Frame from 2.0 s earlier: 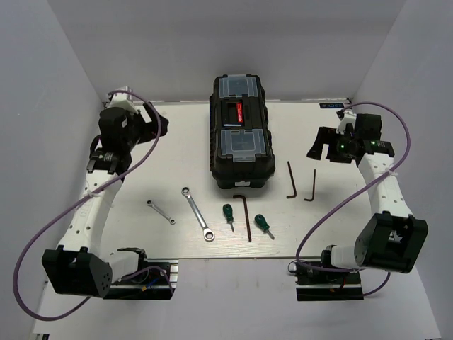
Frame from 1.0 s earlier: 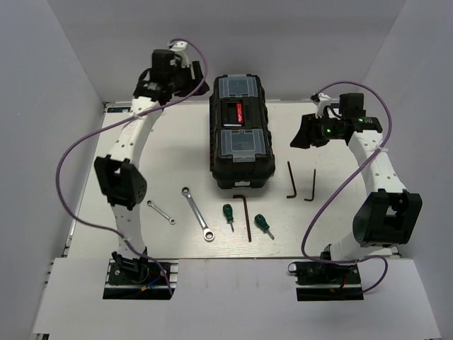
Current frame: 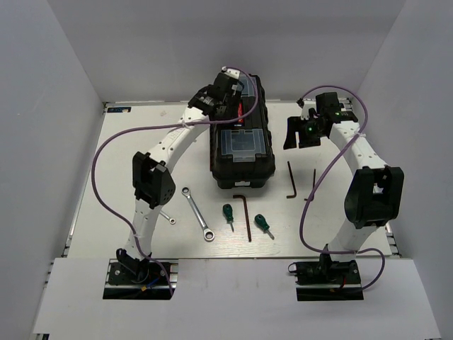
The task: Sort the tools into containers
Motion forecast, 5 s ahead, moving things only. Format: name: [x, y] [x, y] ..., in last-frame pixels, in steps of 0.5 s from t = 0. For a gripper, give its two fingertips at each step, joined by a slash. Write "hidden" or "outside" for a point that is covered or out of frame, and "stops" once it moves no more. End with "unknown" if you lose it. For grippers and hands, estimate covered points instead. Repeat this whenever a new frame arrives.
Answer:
black toolbox: [241, 132] [241, 132] [239, 133] [239, 133] [239, 133] [239, 133] [239, 133] [237, 133] [229, 132] stops
robot's left gripper: [214, 111]/[230, 114] [216, 111]/[227, 114] [215, 110]/[225, 114] [221, 110]/[226, 112] [224, 109]/[229, 111] [225, 109]/[231, 111] [226, 110]/[232, 111] [229, 106]/[234, 108] [258, 116]/[260, 116] [239, 95]/[256, 100] [217, 93]/[237, 96]
robot's right gripper: [285, 147]/[299, 146] [285, 146]/[299, 145] [284, 148]/[299, 147] [284, 148]/[299, 147] [285, 151]/[299, 150] [283, 145]/[291, 145] [268, 150]/[273, 150] [265, 146]/[270, 146] [251, 155]/[256, 156] [256, 158]/[269, 157] [264, 159]/[277, 160]

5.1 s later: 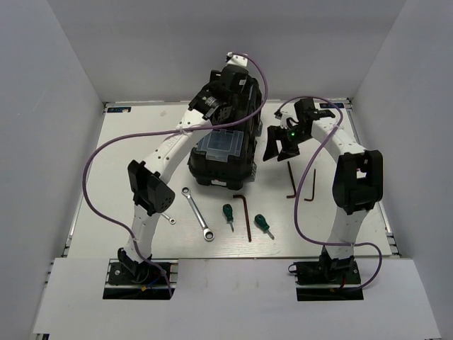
black toolbox: [226, 132] [226, 132] [226, 132] [214, 124] [210, 120] [210, 120] [217, 122] [223, 124] [227, 131] [210, 132] [201, 132]
robot's left gripper: [219, 94]/[239, 98] [222, 108]/[239, 112] [225, 109]/[229, 110] [190, 101]/[194, 99] [190, 102]/[193, 99] [187, 102]/[190, 98] [174, 105]/[177, 101] [159, 125]/[169, 116] [141, 107]/[147, 103] [152, 120]/[152, 120] [167, 150]/[167, 149]
robot's right gripper: [264, 159]/[277, 160] [265, 159]/[279, 160] [270, 157]/[277, 158] [263, 142]/[275, 145] [243, 128]/[252, 131] [231, 140]/[237, 142] [249, 132]/[255, 133] [268, 140]/[275, 141] [280, 139]/[285, 142] [261, 140]/[266, 145] [245, 142]/[252, 150]

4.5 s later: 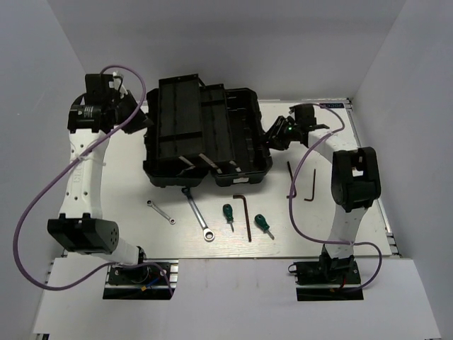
black toolbox: [206, 132] [201, 132] [196, 132] [191, 132] stops
large silver wrench: [198, 214] [198, 214] [198, 214] [198, 214] [198, 214] [198, 214] [198, 214] [199, 214] [206, 215] [217, 220] [219, 215]
robot's left gripper: [152, 122]/[152, 122] [168, 153]/[169, 153] [190, 198]/[195, 197] [197, 215]/[204, 215] [156, 204]/[171, 199] [150, 201]/[166, 195] [143, 200]/[160, 193] [144, 202]/[160, 195] [146, 214]/[160, 208] [150, 221]/[164, 214] [156, 217]/[170, 209]
robot's right gripper: [259, 141]/[264, 145] [245, 142]/[253, 150] [269, 147]/[280, 149] [273, 167]/[277, 166] [231, 201]/[234, 197] [199, 221]/[207, 211] [187, 209]/[196, 200] [197, 211]/[202, 206] [199, 211]/[201, 210] [212, 217]/[213, 215] [213, 212]/[215, 210]

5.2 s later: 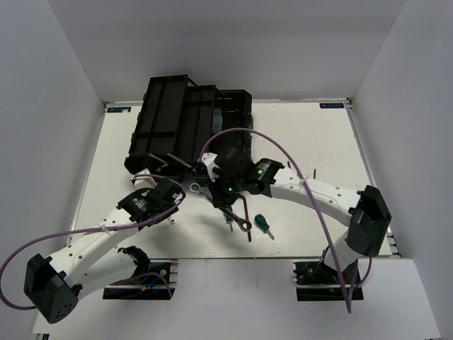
large silver wrench: [221, 207] [217, 164] [207, 134] [201, 122] [201, 126] [202, 132] stops
small silver wrench: [161, 212] [161, 212] [161, 212] [161, 212] [161, 212] [161, 212] [162, 212] [163, 210] [164, 206] [182, 183] [199, 159]
robot's left gripper: [155, 215]/[169, 207] [152, 213]/[165, 204] [153, 208]/[165, 199] [151, 208]/[163, 199] [153, 209]/[164, 202] [154, 211]/[162, 205] [159, 210]/[163, 207] [162, 209]/[163, 208] [161, 203]/[163, 203] [180, 175]/[182, 175] [204, 138]/[204, 138]
robot's right gripper: [215, 204]/[216, 202] [215, 164]/[217, 162] [204, 126]/[207, 126] [198, 115]/[201, 115] [203, 123]/[205, 124] [199, 120]/[209, 123] [227, 113]/[238, 117] [245, 126]/[255, 130] [250, 130]/[260, 135] [257, 136]/[257, 136] [265, 150]/[265, 150]

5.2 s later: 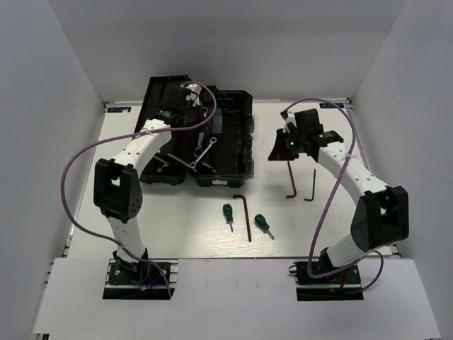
small silver wrench: [203, 153] [203, 153] [203, 153] [203, 153] [203, 153] [203, 153] [203, 150] [205, 137] stops
robot's left gripper: [209, 129]/[209, 129] [206, 101]/[211, 100] [198, 129]/[203, 131] [203, 146]/[210, 148] [201, 147]/[208, 150] [200, 153]/[206, 155] [203, 154]/[205, 155] [204, 139]/[206, 140] [195, 131]/[208, 133] [204, 133]/[204, 133] [224, 182]/[235, 188]
robot's right gripper: [270, 158]/[270, 158] [272, 169]/[274, 169] [266, 169]/[269, 169] [265, 169]/[269, 168] [265, 169]/[269, 168] [267, 169]/[270, 169] [268, 168]/[271, 168] [269, 171]/[272, 170] [269, 172]/[275, 172] [284, 170]/[288, 169] [296, 174]/[300, 173]

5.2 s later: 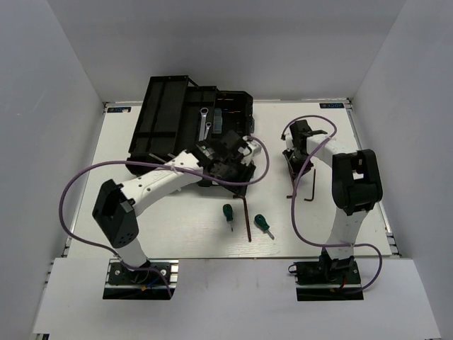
medium brown hex key: [292, 181] [289, 181] [288, 181] [288, 181] [285, 168] [261, 138] hidden hidden hidden hidden hidden
large brown hex key: [246, 216] [246, 216] [246, 216] [246, 216] [246, 216] [246, 216] [246, 216] [246, 216] [247, 216] [245, 212] [244, 202]
green stubby screwdriver: [229, 216] [229, 216] [229, 216] [229, 216] [229, 216] [229, 216] [229, 216] [229, 216] [227, 215] [222, 210] [223, 208]
robot's left gripper: [234, 188]/[244, 194] [234, 199]/[245, 206] [239, 202]/[251, 209] [240, 207]/[251, 214] [238, 202]/[249, 210] [238, 202]/[249, 209] [237, 205]/[247, 211] [241, 204]/[249, 208] [244, 208]/[251, 211] [248, 209]/[248, 209] [255, 192]/[255, 192]
robot's right gripper: [295, 177]/[299, 176] [292, 181]/[296, 180] [290, 182]/[294, 181] [289, 184]/[292, 183] [291, 182]/[291, 182] [262, 136]/[262, 136] [229, 136]/[235, 135] [256, 126]/[260, 126] [286, 144]/[290, 145] [293, 154]/[302, 156] [299, 171]/[309, 174]

